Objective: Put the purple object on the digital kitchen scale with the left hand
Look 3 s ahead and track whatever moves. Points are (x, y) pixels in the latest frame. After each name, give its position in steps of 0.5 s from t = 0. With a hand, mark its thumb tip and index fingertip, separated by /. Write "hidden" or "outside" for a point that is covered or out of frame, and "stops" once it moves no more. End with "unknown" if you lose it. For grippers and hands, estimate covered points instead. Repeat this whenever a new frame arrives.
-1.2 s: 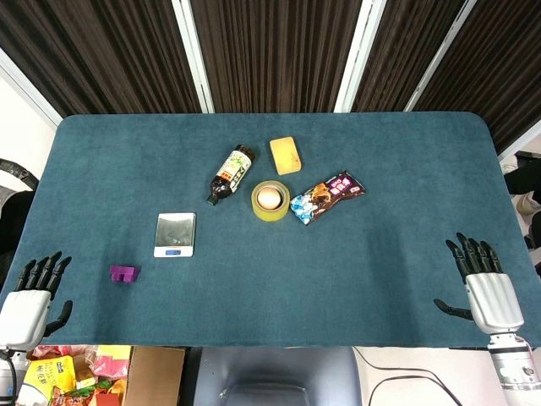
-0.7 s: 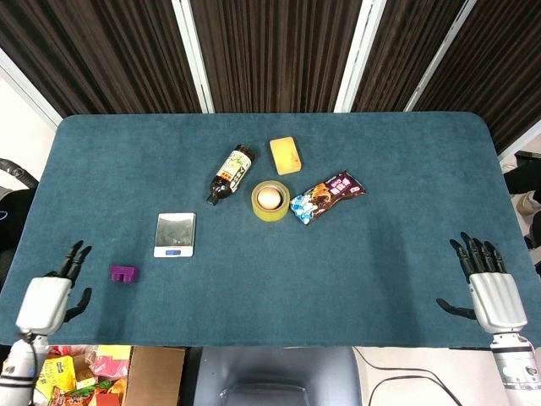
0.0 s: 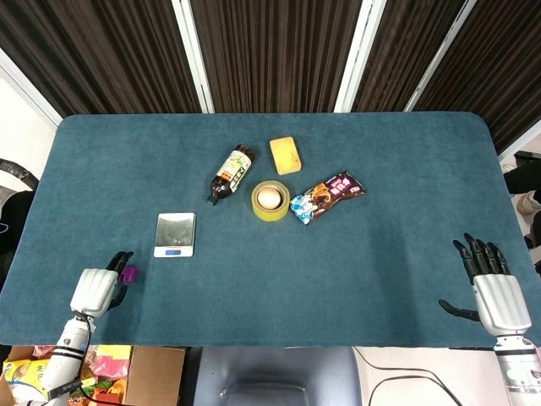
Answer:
purple plastic block: (123, 273) (123, 274) (133, 248) (152, 225) (164, 226) stops
left robot hand: (125, 287)/(132, 253) (122, 280)/(126, 265) (134, 254)/(136, 241) (153, 231)/(153, 217) (163, 230)/(164, 214) (165, 233)/(167, 201) (109, 270)/(107, 228)
right robot hand: (440, 302)/(454, 241) (439, 302)/(452, 241) (439, 302)/(453, 241) (444, 303)/(460, 242) (447, 304)/(465, 243) (447, 303)/(464, 243) (443, 302)/(460, 242)

